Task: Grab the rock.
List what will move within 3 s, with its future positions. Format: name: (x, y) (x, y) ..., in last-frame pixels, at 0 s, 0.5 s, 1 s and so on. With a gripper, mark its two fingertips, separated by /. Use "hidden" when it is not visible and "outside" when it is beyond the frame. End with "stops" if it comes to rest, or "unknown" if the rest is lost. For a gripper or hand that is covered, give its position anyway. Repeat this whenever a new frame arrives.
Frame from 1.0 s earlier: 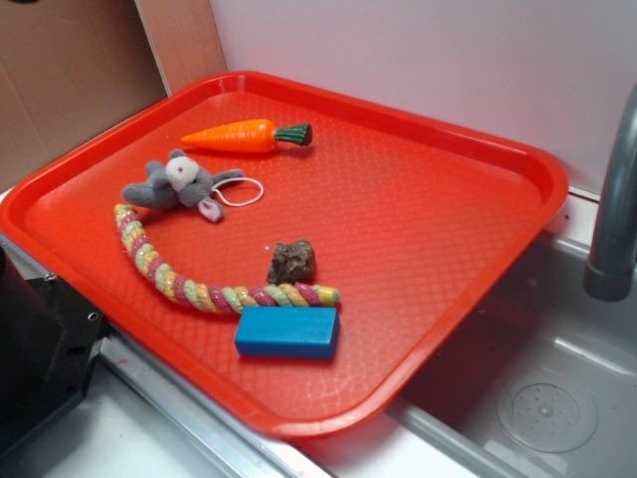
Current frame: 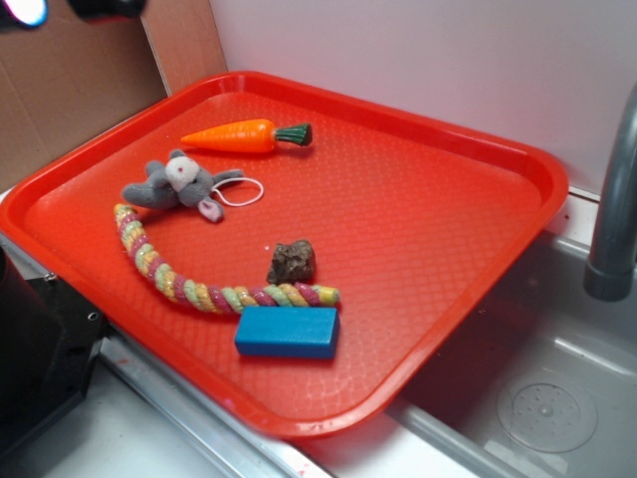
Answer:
dark brown rock: (292, 262) (292, 262) (292, 262) (292, 262) (292, 262) (265, 228) (206, 107)
robot's right gripper: (46, 30)/(126, 19) (153, 106)/(243, 84) (231, 189)/(320, 174) (261, 242)/(346, 234) (271, 278)/(339, 275) (253, 258)/(310, 263) (201, 118)/(254, 119)

